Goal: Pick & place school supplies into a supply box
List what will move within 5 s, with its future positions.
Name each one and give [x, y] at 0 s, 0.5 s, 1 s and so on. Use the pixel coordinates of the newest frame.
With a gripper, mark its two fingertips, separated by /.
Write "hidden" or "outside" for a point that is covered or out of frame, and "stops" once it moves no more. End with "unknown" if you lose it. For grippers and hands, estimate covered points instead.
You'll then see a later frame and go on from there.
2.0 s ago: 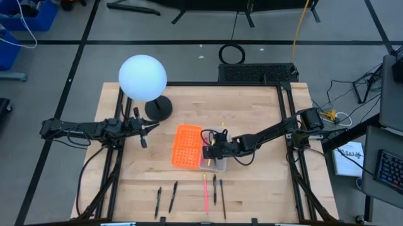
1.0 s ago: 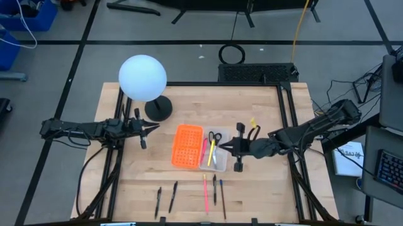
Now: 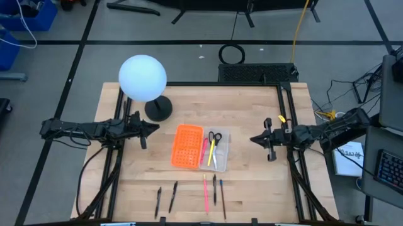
robot's left gripper: [159, 125]/[160, 127] [159, 140]/[159, 140] [151, 162]/[151, 162] [160, 192]/[161, 193] [155, 203]/[163, 206] [156, 203]/[162, 206] [161, 205]/[162, 205] [166, 194]/[166, 195] [182, 183]/[183, 183] [195, 166]/[196, 167] [185, 187]/[188, 189]

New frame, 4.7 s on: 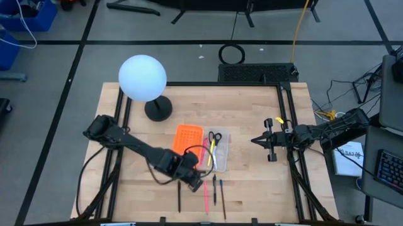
black pen: [179, 196] hidden hidden hidden hidden hidden [178, 198] hidden [205, 173] hidden hidden
robot's left gripper: [191, 173]/[193, 176] [181, 193]/[182, 197] [182, 192]/[184, 195] [178, 197]/[181, 198] [178, 202]/[185, 205] [176, 200]/[183, 203] [173, 200]/[176, 201] [177, 197]/[178, 197] [195, 189]/[195, 189] [209, 151]/[209, 151] [207, 151]/[207, 151]

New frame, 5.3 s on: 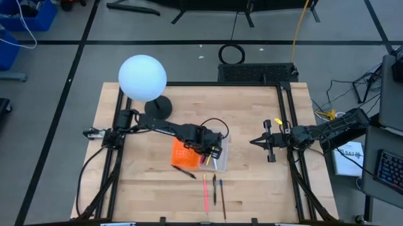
black pen: [184, 172] hidden hidden hidden hidden hidden hidden hidden [187, 208] [185, 217] [184, 221]
robot's left gripper: [207, 152]/[208, 153] [211, 146]/[215, 150] [197, 166]/[198, 169] [188, 177]/[188, 181] [186, 172]/[185, 176] [183, 172]/[182, 177] [184, 166]/[182, 174] [184, 174]/[183, 177] [190, 180]/[190, 180] stops

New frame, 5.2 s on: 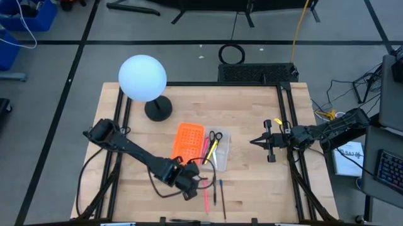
robot's left gripper: [191, 179]/[192, 180] [192, 202]/[194, 209] [183, 222]/outside [175, 220]/[176, 225] [177, 216]/outside [177, 213]/[178, 223] [178, 209]/[178, 210] [179, 208]/[180, 209] [184, 197]/[185, 198] [202, 176]/[203, 176] [215, 150]/[216, 150]

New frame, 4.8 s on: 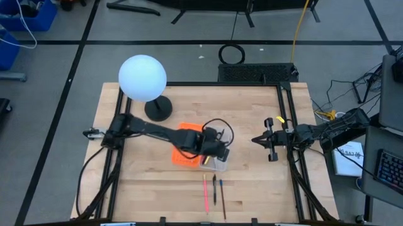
robot's left gripper: [216, 149]/[217, 150] [213, 150]/[214, 151] [213, 154]/[213, 154] [217, 145]/[222, 151] [174, 128]/[175, 129] [179, 140]/[179, 140] [173, 146]/[173, 146] [169, 146]/[169, 146] [169, 129]/[169, 129] stops
robot's right gripper: [251, 140]/[251, 140] [252, 143]/[252, 143] [252, 143]/[252, 143] [252, 143]/[252, 143] [253, 148]/[253, 148] [252, 149]/[252, 149] [255, 145]/[255, 145] [256, 135]/[256, 135] [230, 156]/[230, 156] [219, 185]/[219, 185] [220, 185]/[225, 181]

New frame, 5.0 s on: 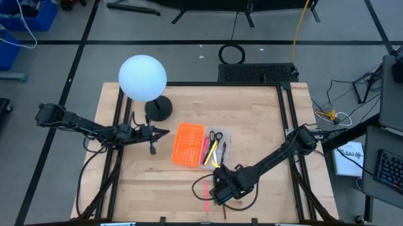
brown pencil with blue cap: [223, 200] [223, 200] [224, 200] [229, 199] [230, 199] [230, 199] [230, 199] [230, 199] [239, 197] [233, 178] [220, 156]
robot's right gripper: [220, 185]/[225, 181] [220, 182]/[226, 178] [218, 184]/[224, 180] [225, 184]/[229, 180] [219, 183]/[224, 179] [217, 187]/[221, 183] [219, 185]/[222, 183] [222, 185]/[226, 181] [230, 183]/[231, 182] [223, 173]/[223, 172] [211, 136]/[212, 136]

